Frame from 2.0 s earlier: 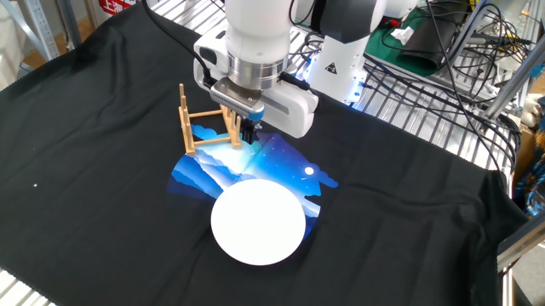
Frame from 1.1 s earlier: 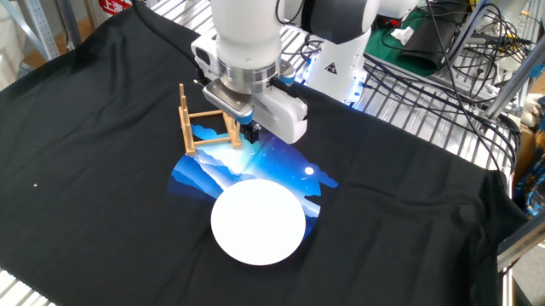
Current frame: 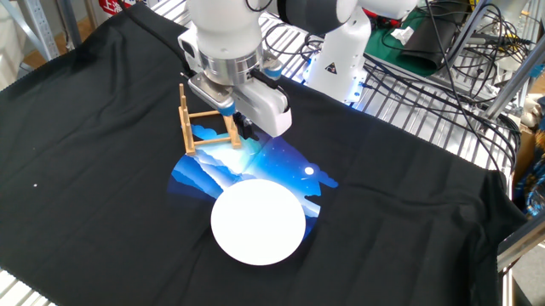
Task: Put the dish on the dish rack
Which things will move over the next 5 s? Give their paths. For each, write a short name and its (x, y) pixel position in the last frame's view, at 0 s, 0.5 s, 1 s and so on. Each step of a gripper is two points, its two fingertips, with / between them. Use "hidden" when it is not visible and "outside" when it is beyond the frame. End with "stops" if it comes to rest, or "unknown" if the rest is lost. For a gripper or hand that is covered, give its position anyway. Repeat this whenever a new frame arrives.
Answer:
gripper: (246, 135)/(246, 135) (246, 136)/(246, 136) (244, 141)/(244, 141) (244, 141)/(244, 141) (243, 141)/(243, 141) (243, 139)/(243, 139) (243, 140)/(243, 140) (244, 140)/(244, 140) (244, 141)/(244, 141) (244, 146)/(244, 146) (245, 154)/(245, 154)

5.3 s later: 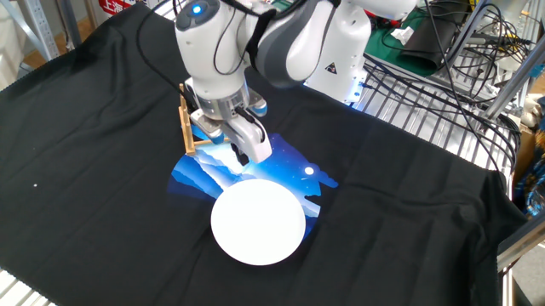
gripper: (244, 161)/(244, 161) (244, 172)/(244, 172) (242, 175)/(242, 175) stops

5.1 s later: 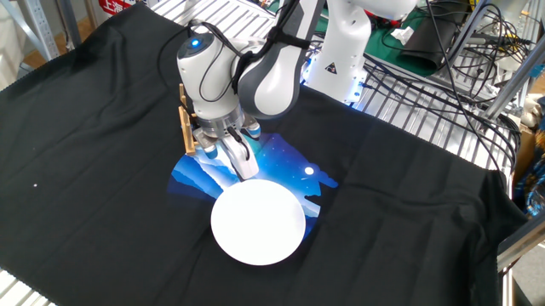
gripper: (244, 179)/(244, 179) (244, 179)/(244, 179) (244, 179)/(244, 179) (244, 179)/(244, 179) (237, 169)/(251, 189) (239, 173)/(253, 193) (240, 180)/(253, 199) (245, 180)/(258, 199) (249, 180)/(261, 199) (246, 184)/(259, 203) (243, 186)/(257, 204)

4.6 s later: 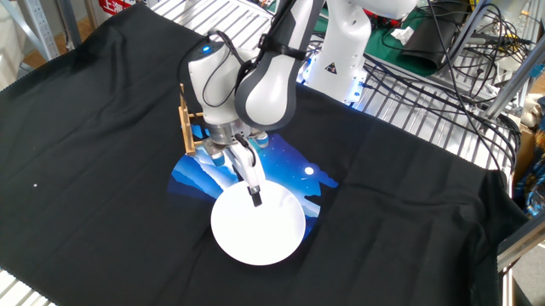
white round dish: (258, 222) (258, 222) (258, 222) (258, 222) (258, 222) (259, 224) (262, 232) (262, 233) (262, 233) (263, 231) (261, 227)
gripper: (245, 184)/(259, 203) (243, 186)/(257, 204) (243, 186)/(257, 204) (242, 188)/(256, 206) (242, 188)/(256, 206) (242, 188)/(256, 206) (242, 188)/(256, 206) (242, 188)/(256, 206) (250, 195)/(250, 195) (250, 192)/(250, 193) (249, 186)/(249, 187)

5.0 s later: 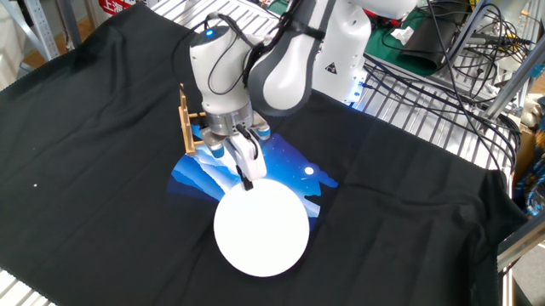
white round dish: (261, 227) (261, 222) (258, 214) (256, 207) (255, 200) (254, 195) (252, 187) (245, 172) (241, 165) stops
gripper: (249, 187)/(249, 187) (249, 181)/(249, 182) (248, 174)/(249, 174) (246, 165)/(246, 166) (246, 158)/(246, 158) (246, 153)/(246, 154) (245, 147)/(245, 148) (237, 132)/(237, 133) (234, 127)/(234, 127) (234, 125)/(235, 126) (236, 123)/(237, 123)

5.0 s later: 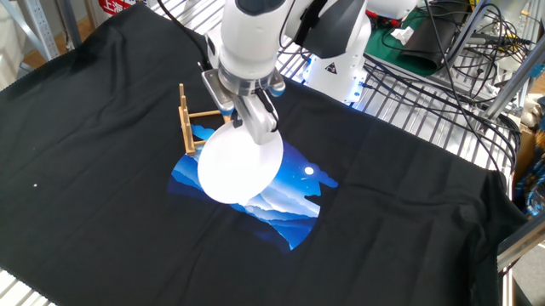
white round dish: (240, 162) (240, 162) (239, 161) (238, 159) (236, 143) (231, 115) (230, 108) (221, 86) (217, 79) (214, 75) (207, 76)
gripper: (236, 123)/(236, 124) (237, 123)/(237, 123) (237, 123)/(237, 124) (237, 121)/(237, 122) (236, 107)/(237, 107) (230, 79)/(230, 79) (228, 72)/(228, 72) (218, 50)/(219, 50) (217, 40)/(217, 41) (212, 36)/(212, 37) (209, 37)/(209, 38)

